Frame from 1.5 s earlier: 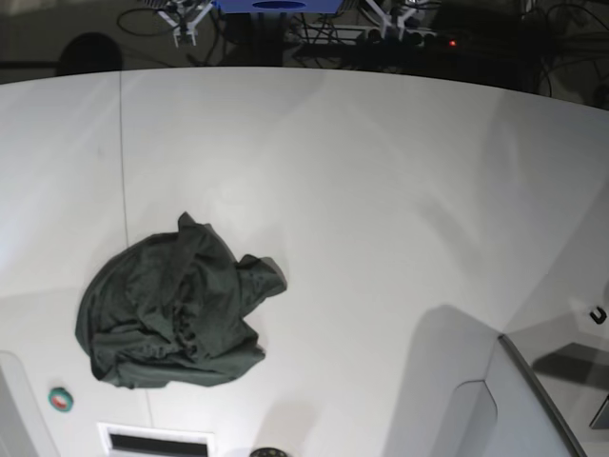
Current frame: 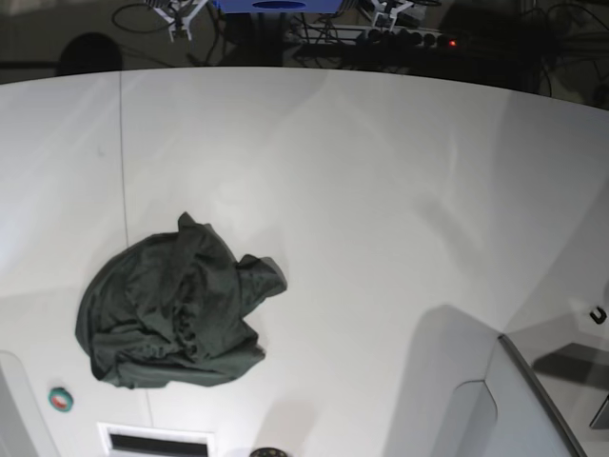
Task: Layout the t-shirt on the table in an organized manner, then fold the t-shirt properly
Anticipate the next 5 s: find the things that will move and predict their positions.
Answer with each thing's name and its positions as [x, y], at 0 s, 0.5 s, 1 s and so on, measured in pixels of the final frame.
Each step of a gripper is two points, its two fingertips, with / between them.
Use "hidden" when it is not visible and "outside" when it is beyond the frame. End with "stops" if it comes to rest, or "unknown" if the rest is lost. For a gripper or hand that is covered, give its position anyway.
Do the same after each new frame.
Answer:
dark green t-shirt: [173, 308] [173, 308] [173, 308] [173, 308] [173, 308] [173, 308] [172, 305] [154, 284] [153, 278] stops
robot's left gripper: outside outside outside [401, 89]/[400, 89] [401, 90]/[401, 90] [402, 102]/[402, 102] [428, 121]/[427, 121] [402, 124]/[402, 124] [339, 175]/[339, 175] [204, 259]/[204, 259] [231, 256]/[231, 256]
robot's right gripper: outside outside [158, 4]/[157, 4] [140, 224]/[126, 223] [176, 321]/[140, 318] [165, 319]/[163, 319] [150, 232]/[149, 232] [86, 165]/[85, 165] [88, 182]/[67, 173] [65, 248]/[45, 239] [126, 246]/[108, 246]

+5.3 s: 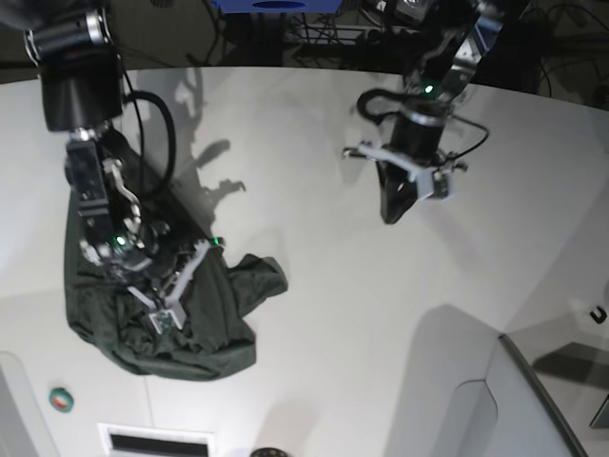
dark green t-shirt: [153, 278] [153, 278] [217, 241] [219, 216] [219, 216] [219, 216] [219, 216] [219, 217] [220, 220] [220, 228] [213, 224]
robot's left gripper: [392, 221]/[392, 221] [458, 187]/[458, 187] [392, 220]/[392, 220] [330, 222]/[330, 222] [326, 198]/[325, 198] [333, 196]/[332, 196] [333, 195]/[332, 195] [337, 194]/[337, 194] [337, 242]/[337, 242] [337, 243]/[337, 243] [400, 248]/[399, 248]
robot's right gripper: [197, 280]/[197, 280] [182, 279]/[182, 279] [270, 209]/[270, 210] [168, 261]/[138, 263] [145, 281]/[118, 282] [173, 275]/[146, 280] [159, 268]/[148, 270] [134, 298]/[132, 298] [137, 311]/[135, 312] [134, 345]/[133, 346] [84, 296]/[82, 296]

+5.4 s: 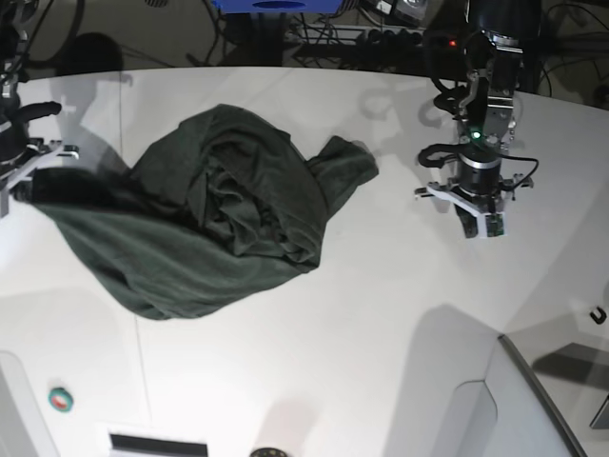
dark green t-shirt: [207, 213] [206, 213] [205, 212] [204, 211] [204, 211] [195, 205] [176, 195] [165, 188] stops
robot's left gripper: [469, 234]/[469, 234] [492, 221]/[492, 221] [492, 206]/[492, 206] [491, 195]/[490, 195] [489, 190]/[489, 190] [488, 195]/[488, 195] [465, 209]/[465, 209] [456, 217]/[455, 217] [471, 199]/[470, 199] [500, 180]/[499, 180] [498, 180]/[498, 180]
robot's right gripper: [35, 206]/[33, 206] [97, 204]/[68, 205] [186, 198]/[160, 210] [188, 220]/[163, 232] [172, 229]/[169, 230] [93, 252]/[91, 252] [9, 202]/[7, 203] [1, 145]/outside [143, 170]/[117, 183] [165, 158]/[140, 173] [192, 160]/[153, 185]

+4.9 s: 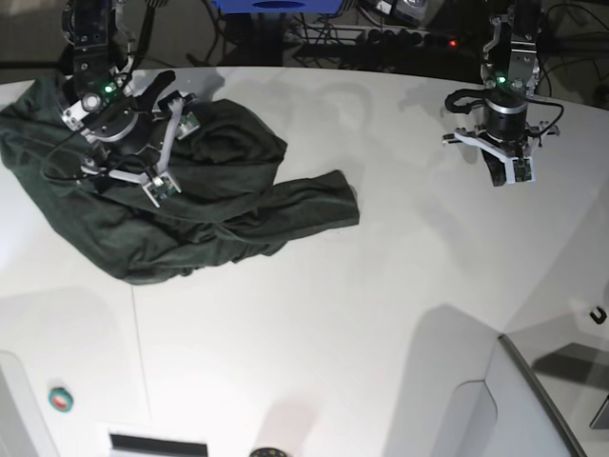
robot's left gripper: [498, 180]/[498, 180] [498, 182]/[498, 182] [499, 182]/[499, 182] [501, 183]/[501, 183] [467, 195]/[467, 195] [469, 180]/[468, 180] [495, 169]/[469, 170] [498, 168]/[472, 170] [496, 165]/[470, 167] [497, 168]/[471, 170] [494, 172]/[468, 174]
robot's right gripper: [194, 155]/[150, 183] [202, 159]/[167, 183] [173, 183]/[172, 184] [27, 159]/[26, 159] [43, 162]/[3, 169] [187, 202]/[145, 224] [214, 206]/[175, 231] [220, 196]/[182, 220] [238, 181]/[222, 191] [270, 148]/[268, 149] [316, 72]/[315, 74]

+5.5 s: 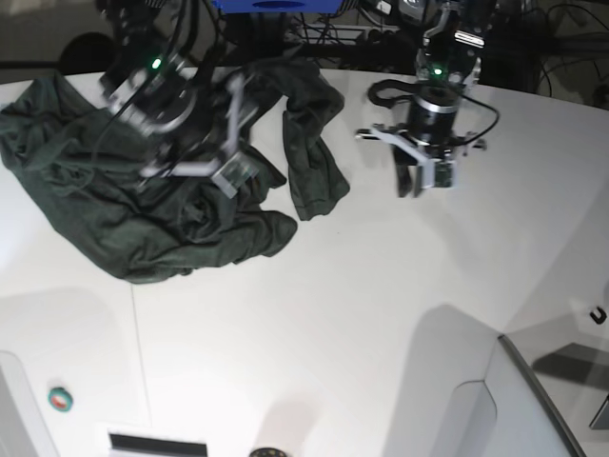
dark green t-shirt: [161, 173] [164, 174] [175, 180] [172, 184] stops
robot's left gripper: [413, 194]/[403, 193] [291, 181]/[291, 181] [367, 192]/[367, 192] [422, 238]/[422, 238] [526, 176]/[526, 176] [546, 164]/[546, 164] [545, 165]/[545, 165] [546, 167]/[546, 167] [545, 159]/[545, 159] [545, 160]/[545, 160] [514, 168]/[514, 168]
robot's right gripper: [258, 146]/[228, 174] [142, 239]/[110, 251] [86, 245]/[84, 245] [112, 258]/[93, 264] [231, 217]/[196, 247] [296, 183]/[268, 217] [284, 184]/[284, 184] [288, 133]/[283, 138] [164, 242]/[128, 254] [157, 225]/[157, 225] [164, 150]/[163, 150]

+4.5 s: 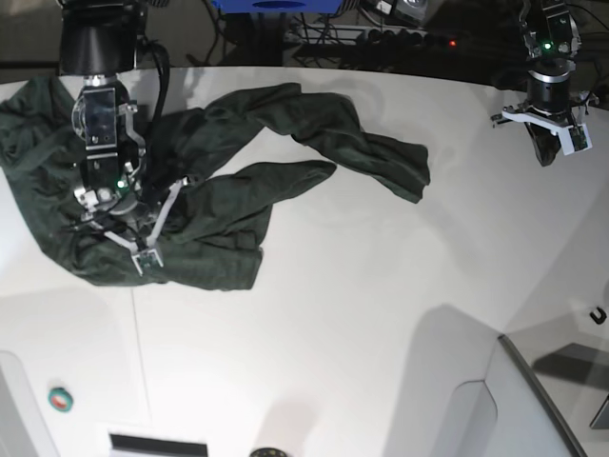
dark green t-shirt: [169, 183] [169, 182] [168, 182] [167, 182] [166, 183] [155, 187] [149, 190] [147, 189] [144, 191] [141, 196] [142, 198]
robot's left gripper: [545, 160]/[545, 160] [514, 168]/[514, 168] [498, 178]/[498, 178] [554, 147]/[554, 147] [552, 144]/[552, 144] [551, 152]/[550, 152] [549, 151]/[549, 151] [540, 146]/[540, 146] [540, 144]/[540, 144] [528, 144]/[528, 144] [485, 149]/[484, 149]
robot's right gripper: [157, 225]/[157, 225] [164, 150]/[163, 150] [220, 118]/[192, 139] [272, 90]/[238, 125] [228, 88]/[224, 91] [131, 118]/[127, 121] [85, 187]/[59, 198] [196, 123]/[158, 146] [203, 115]/[202, 116] [68, 203]/[66, 204] [154, 202]/[112, 231]

